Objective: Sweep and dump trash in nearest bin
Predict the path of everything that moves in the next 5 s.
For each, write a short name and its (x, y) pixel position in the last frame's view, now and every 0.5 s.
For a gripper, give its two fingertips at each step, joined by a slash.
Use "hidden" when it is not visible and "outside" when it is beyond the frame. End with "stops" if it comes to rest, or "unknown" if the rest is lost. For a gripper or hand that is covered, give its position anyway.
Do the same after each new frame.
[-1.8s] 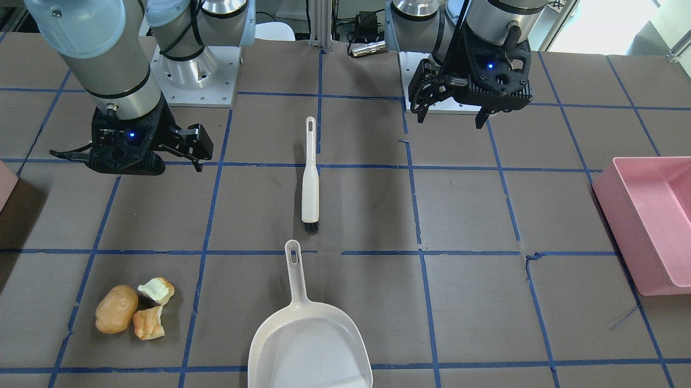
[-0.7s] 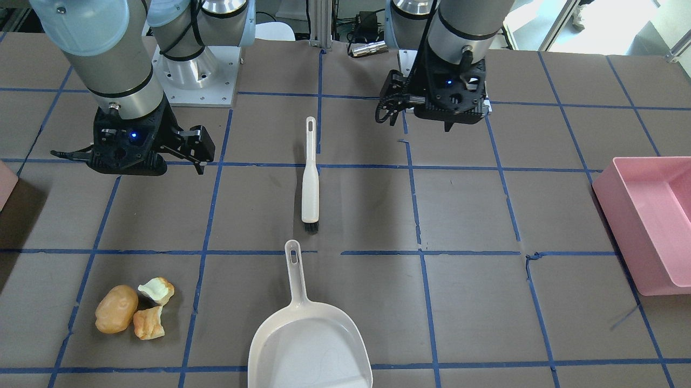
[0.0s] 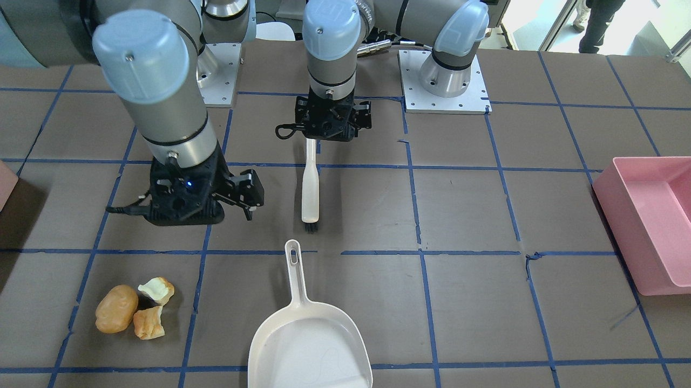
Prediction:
white hand brush: (311, 180) (311, 180) (311, 180) (308, 181) (306, 182) (312, 178) (318, 174) (323, 174) (328, 175) stops
white dustpan: (309, 341) (309, 341) (309, 341) (309, 341) (309, 341) (309, 341) (309, 341) (312, 339) (317, 338) (304, 342) (259, 338)
robot's left gripper: (354, 134)/(314, 131) (332, 142)/(297, 138) (330, 142)/(300, 138) (326, 142)/(302, 139) (318, 142)/(311, 141) (318, 138)/(310, 137) (323, 131)/(316, 130) (331, 131)/(323, 132) stops
robot's right gripper: (248, 215)/(195, 217) (264, 251)/(213, 255) (299, 274)/(252, 281) (307, 269)/(263, 279) (307, 263)/(265, 273) (307, 263)/(266, 273) (308, 265)/(272, 274) (315, 266)/(283, 274) (307, 270)/(293, 274) (302, 275)/(287, 278) (261, 273)/(245, 277)

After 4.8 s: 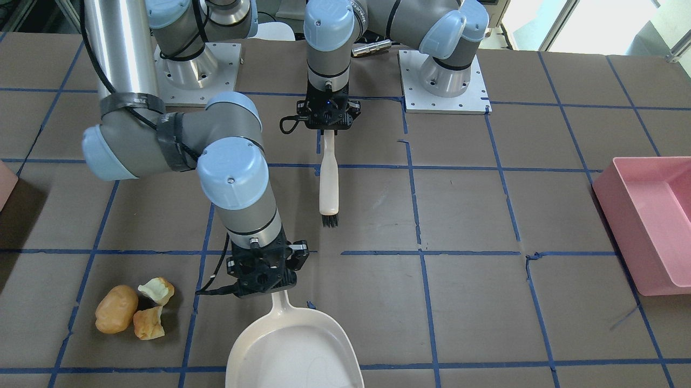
white hand brush: (329, 176) (329, 176) (328, 176) (318, 187) (281, 229) (246, 264) (218, 283) (200, 290) (184, 286) (168, 282) (143, 268)
white dustpan: (293, 346) (207, 326) (122, 306) (55, 284) (41, 259) (39, 238) (57, 232) (68, 233) (69, 243) (71, 253) (73, 259)
brown potato: (117, 309) hidden hidden hidden hidden (117, 309) (117, 309) (116, 309) (109, 307) (101, 304) (83, 294)
pale bread piece: (157, 290) (157, 290) (157, 290) (157, 290) (157, 290) (157, 290) (157, 290) (156, 290) (150, 287) (145, 285) (141, 283)
golden bread piece: (149, 323) (149, 323) (149, 323) (149, 323) (149, 323) (149, 323) (149, 323) (148, 323) (140, 317) (131, 312) (126, 308)
robot's left gripper: (333, 133)/(324, 133) (333, 133)/(324, 133) (332, 133)/(324, 133) (328, 136)/(319, 136) (296, 165)/(287, 165) (259, 204)/(249, 204) (243, 219)/(233, 218) (222, 233)/(213, 232) (212, 240)/(203, 238) (203, 240)/(195, 238) (182, 225)/(174, 221)
robot's right gripper: (286, 276)/(270, 279) (220, 263)/(202, 267) (135, 233)/(116, 237) (41, 197)/(20, 202) (10, 180)/outside (11, 169)/outside (17, 171)/(4, 181) (22, 177)/(11, 188) (18, 190)/(6, 201) (17, 206)/(5, 217) (21, 212)/(10, 224)

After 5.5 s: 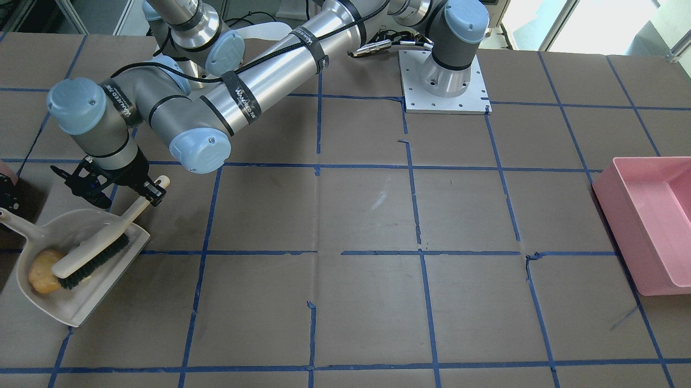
white hand brush: (105, 240) (108, 234) (134, 228) (203, 222) (272, 216) (318, 211) (319, 206) (320, 201) (320, 197) stops
white dustpan: (76, 261) (78, 265) (71, 270) (48, 275) (26, 279) (11, 282) hidden hidden hidden hidden hidden
brown potato: (48, 272) (49, 277) (44, 283) (28, 290) (13, 296) (2, 300) hidden hidden hidden hidden hidden
pale bread piece: hidden hidden (92, 258) (67, 263) (43, 267) (27, 271) hidden hidden hidden hidden hidden
golden bread piece: hidden hidden (78, 274) (57, 282) (36, 289) (23, 294) hidden hidden hidden hidden hidden
robot's left gripper: (157, 204)/(150, 199) (158, 195)/(152, 190) (173, 192)/(167, 187) (214, 194)/(206, 191) (298, 176)/(289, 174) (338, 161)/(329, 161) (332, 158)/(324, 157) (326, 154)/(319, 153) (323, 153)/(315, 153) stops
robot's right gripper: (23, 214)/(12, 225) (25, 218)/(14, 230) (19, 225)/(7, 237) (1, 234)/outside outside outside outside outside outside outside outside

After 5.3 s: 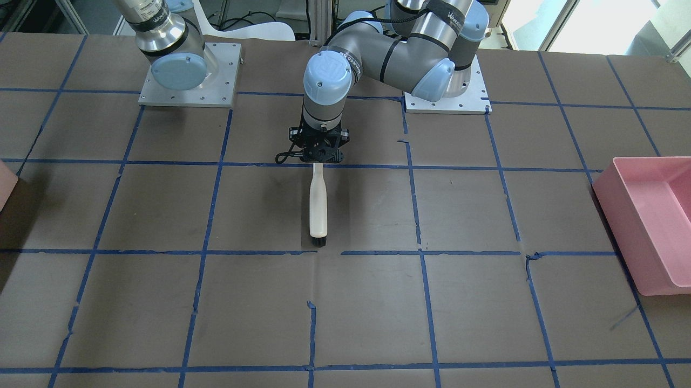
robot's left gripper: (321, 152)/(313, 152) (321, 152)/(313, 152) (322, 151)/(313, 151) (325, 151)/(312, 151) (329, 152)/(306, 151) (345, 162)/(308, 157) (386, 171)/(344, 163) (429, 158)/(380, 148) (460, 153)/(408, 145) (482, 153)/(429, 149) (483, 143)/(429, 139)

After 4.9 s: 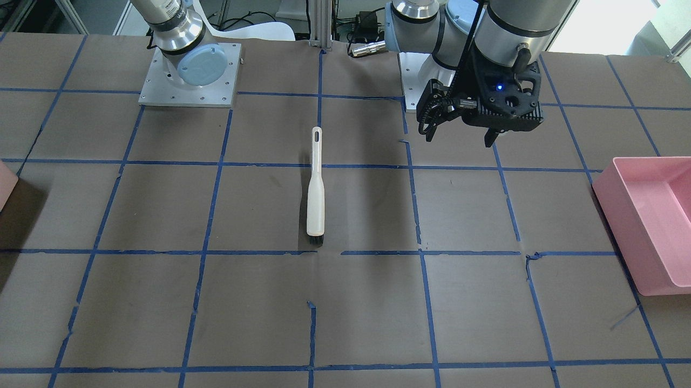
white dustpan: hidden hidden hidden hidden hidden (6, 264) (79, 295) (172, 334) (225, 338) (271, 335) (318, 333)
robot's right gripper: outside outside outside outside outside outside (69, 224)/(50, 231) (176, 255)/(159, 258) (264, 263)/(248, 265) (311, 260)/(296, 263) (318, 263)/(304, 266)

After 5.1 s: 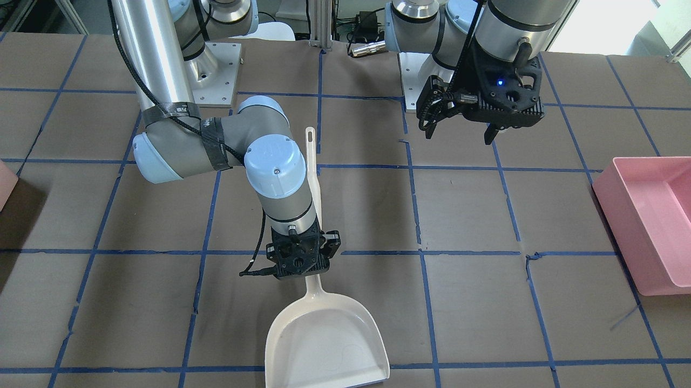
robot's right gripper: (318, 263)/(304, 266) (322, 261)/(308, 264) (326, 261)/(307, 264) (331, 262)/(288, 270) (270, 260)/(218, 263) (190, 219)/(138, 216) (177, 208)/(124, 202) (175, 205)/(122, 198) (184, 194)/(131, 189) (204, 189)/(150, 187) (206, 186)/(151, 186)

